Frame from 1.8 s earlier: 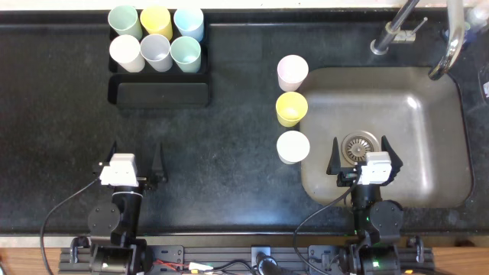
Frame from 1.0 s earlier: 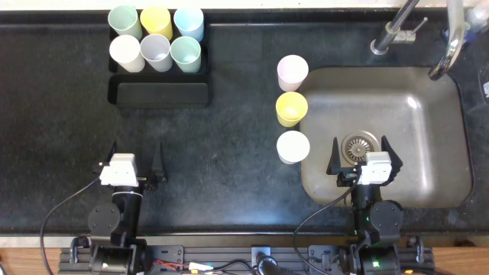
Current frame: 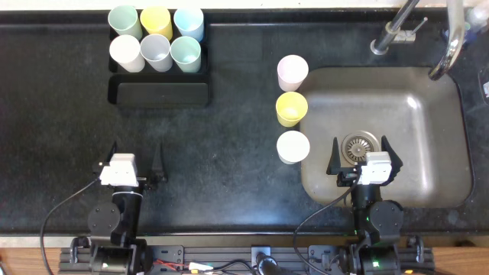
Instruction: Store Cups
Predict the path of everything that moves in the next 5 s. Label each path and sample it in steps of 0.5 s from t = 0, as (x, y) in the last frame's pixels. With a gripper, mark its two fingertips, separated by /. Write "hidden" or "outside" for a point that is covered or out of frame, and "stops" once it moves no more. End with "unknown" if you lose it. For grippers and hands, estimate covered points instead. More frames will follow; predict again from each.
pink cup: (293, 73) (293, 73) (293, 73) (293, 73) (293, 73) (293, 73) (293, 73) (289, 71) (260, 53) (172, 62) (117, 77)
robot's left gripper: (115, 139)/(156, 140) (115, 139)/(156, 140) (123, 120)/(165, 126) (235, 7)/(279, 11) (256, 55)/(294, 50) (256, 61)/(292, 52) (257, 68)/(291, 59) (273, 65)/(273, 65) (247, 60)/(248, 60) (68, 47)/(68, 47) (98, 80)/(99, 79)

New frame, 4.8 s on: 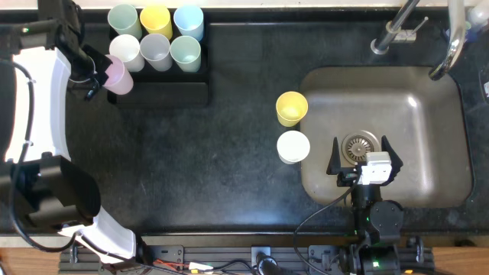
pink cup: (115, 75) (119, 79) (123, 84) stops
yellow cup: (291, 109) (291, 109) (291, 109) (291, 109) (291, 109) (291, 109) (289, 106) (237, 88) (161, 72) (154, 78) (156, 83)
robot's left gripper: (97, 81)/(98, 81) (103, 85)/(103, 85) (108, 93)/(109, 93) (99, 110)/(118, 78) (168, 64)/(204, 43) (253, 107)/(290, 102) (257, 111)/(287, 106) (236, 93)/(237, 93) (135, 81)/(135, 80) (143, 87)/(143, 86) (146, 91)/(146, 91)

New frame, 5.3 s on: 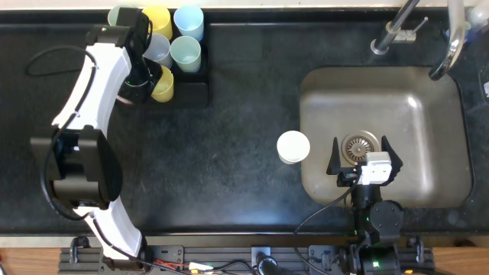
robot's left gripper: (141, 100)/(149, 82) (133, 102)/(147, 69) (76, 148)/(115, 119) (101, 122)/(148, 125) (121, 138)/(163, 142) stops
robot's right gripper: (339, 140)/(383, 138) (339, 140)/(383, 138) (339, 140)/(383, 138) (339, 140)/(383, 138) (339, 140)/(383, 138) (339, 140)/(383, 138) (339, 140)/(383, 138) (351, 146)/(403, 143) (321, 145)/(363, 131) (307, 150)/(339, 132) (303, 144)/(333, 126)

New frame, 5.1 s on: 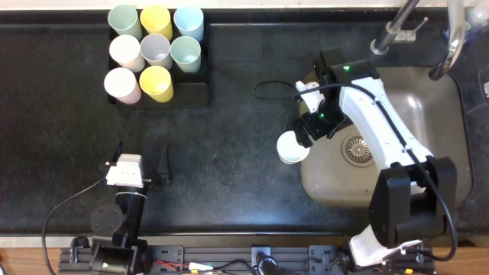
white cup: (293, 147) (287, 131) (188, 25) (180, 66) (186, 78) (190, 86) (190, 86) (193, 84) stops
robot's right gripper: (303, 144)/(333, 125) (302, 124)/(302, 124) (213, 16)/(213, 16) (196, 57)/(196, 57) (202, 69)/(202, 69) (206, 79)/(206, 79) (200, 91)/(215, 72) (191, 80)/(214, 52) (278, 8)/outside (360, 93)/(413, 99) (352, 119)/(397, 128)

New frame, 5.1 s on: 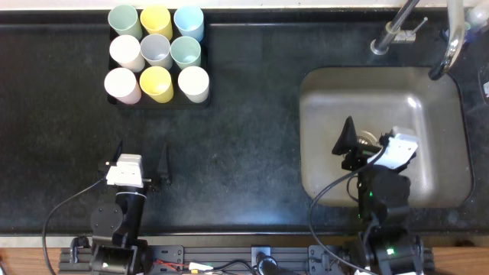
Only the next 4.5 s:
robot's right gripper: (352, 122)/(395, 131) (366, 130)/(408, 143) (363, 134)/(403, 146) (363, 134)/(403, 146) (337, 139)/(381, 138) (332, 141)/(376, 137) stops

